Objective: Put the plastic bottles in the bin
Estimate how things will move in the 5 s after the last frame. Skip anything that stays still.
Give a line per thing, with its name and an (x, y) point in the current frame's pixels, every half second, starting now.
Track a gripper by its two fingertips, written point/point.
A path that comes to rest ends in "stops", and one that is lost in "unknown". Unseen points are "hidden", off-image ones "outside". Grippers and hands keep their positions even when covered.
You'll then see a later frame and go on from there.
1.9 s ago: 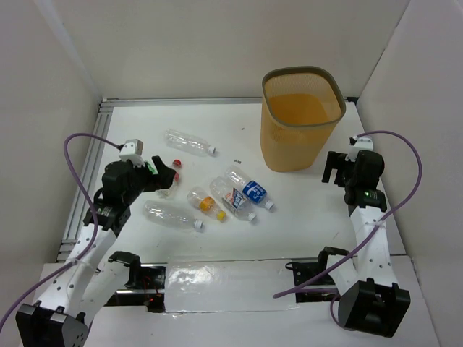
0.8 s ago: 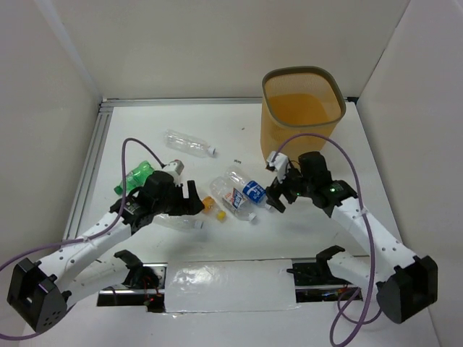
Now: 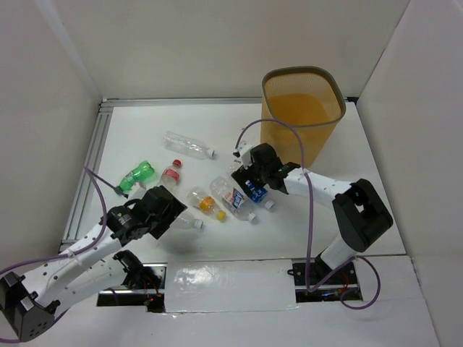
blue-label bottle: (250, 187) (250, 182) (229, 154) (222, 147) (259, 101) (292, 78) hidden hidden hidden hidden hidden
clear bottle: (171, 216) (171, 216) (171, 216) (171, 216) (171, 216) (171, 216) (170, 217) (172, 219) (181, 207) (218, 131) (249, 56)
robot's left gripper: (168, 225)/(185, 207) (169, 227)/(185, 208) (168, 227)/(184, 209) (168, 227)/(185, 209) (168, 229)/(185, 211) (170, 228)/(187, 211) (169, 230)/(187, 214) (175, 227)/(185, 219) (183, 223)/(194, 218) (215, 143)/(226, 139) (255, 72)/(265, 69)
robot's right gripper: (243, 188)/(259, 172) (242, 185)/(251, 176) (221, 156)/(228, 143) (213, 158)/(216, 143) (247, 92)/(258, 80) (280, 80)/(296, 71) (288, 90)/(307, 80) (277, 102)/(290, 82) (263, 133)/(267, 121) (272, 171)/(273, 169) (282, 190)/(283, 188)

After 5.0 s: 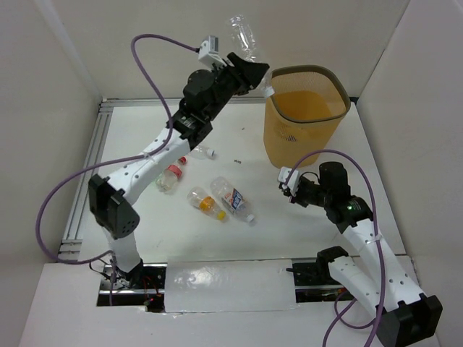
clear bottle: (250, 54) (288, 73) hidden hidden hidden hidden hidden hidden hidden hidden hidden
bottle with white, blue and orange label: (231, 198) (231, 198) (231, 198) (231, 198) (231, 198) (232, 192) (232, 139) (274, 90) (304, 107) hidden hidden
small yellow-capped bottle: (205, 203) (205, 203) (205, 203) (205, 203) (205, 203) (205, 203) (205, 203) (205, 203) (209, 200) (231, 178) (255, 124)
robot's left gripper: (259, 69)/(268, 66) (290, 83)/(301, 83) (284, 77)/(307, 79) (210, 89)/(238, 87) (161, 199)/(183, 189) (176, 218)/(196, 205) (190, 216)/(208, 201) (192, 211)/(210, 196) (197, 209)/(213, 195) (213, 207)/(227, 201) (252, 119)/(267, 115)
robot's right gripper: (282, 190)/(283, 188) (281, 199)/(285, 188) (271, 210)/(276, 189) (247, 214)/(254, 195) (228, 207)/(240, 192) (229, 203)/(237, 193) (222, 140)/(229, 126) (279, 81)/(296, 74) (295, 90)/(320, 82) (293, 116)/(312, 99) (307, 132)/(307, 132)

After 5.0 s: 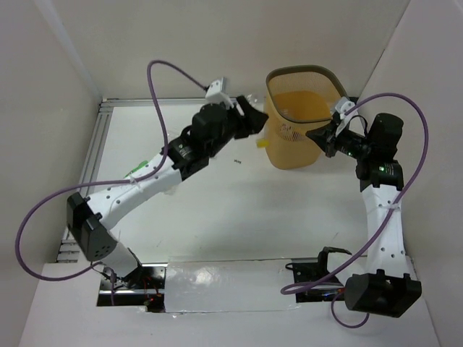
small yellow-capped bottle: (256, 120) (292, 84) hidden hidden hidden hidden hidden hidden hidden hidden hidden
red-capped bottle: (171, 174) hidden hidden (171, 176) (171, 176) (172, 175) (179, 174) (224, 139) (283, 86) (295, 107) (300, 114)
robot's left gripper: (252, 118)/(267, 115) (288, 82)/(302, 79) (287, 79)/(309, 78) (196, 114)/(214, 116) (159, 183)/(184, 184) (159, 174)/(182, 177) (167, 176)/(182, 178) (214, 143)/(230, 148) (282, 82)/(294, 85) (295, 85)/(312, 87) (230, 81)/(253, 86)
robot's right gripper: (307, 132)/(307, 132) (305, 159)/(305, 159) (297, 179)/(306, 165) (285, 196)/(287, 189) (273, 210)/(280, 191) (275, 208)/(283, 189) (275, 208)/(284, 189) (278, 199)/(278, 199) (279, 200)/(279, 200) (276, 208)/(283, 192) (255, 209)/(258, 192)

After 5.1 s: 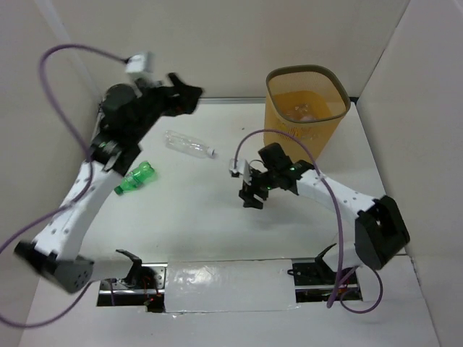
clear bottle: (188, 145) (188, 145) (186, 145) (185, 138) (195, 92) (262, 43) (293, 84) (294, 109) stops
green bottle: (135, 178) (137, 179) (137, 179) (138, 178) (138, 178) (142, 179) (155, 167) (224, 109) (292, 84) (301, 81) (304, 118)
robot's left gripper: (179, 89)/(204, 90) (117, 166)/(144, 160) (119, 185)/(145, 184) (128, 179)/(152, 182) (123, 165)/(146, 169) (131, 171)/(150, 176) (144, 162)/(160, 166) (221, 98)/(236, 108) (287, 77)/(302, 87) (293, 67)/(313, 74) (294, 69)/(315, 77)
robot's right gripper: (244, 206)/(247, 188) (198, 156)/(209, 137) (188, 160)/(198, 143) (190, 157)/(194, 150) (199, 119)/(205, 110) (252, 64)/(262, 54) (289, 100)/(302, 95) (310, 103)/(330, 93) (318, 142)/(318, 142) (313, 174)/(323, 162) (305, 187)/(326, 166)

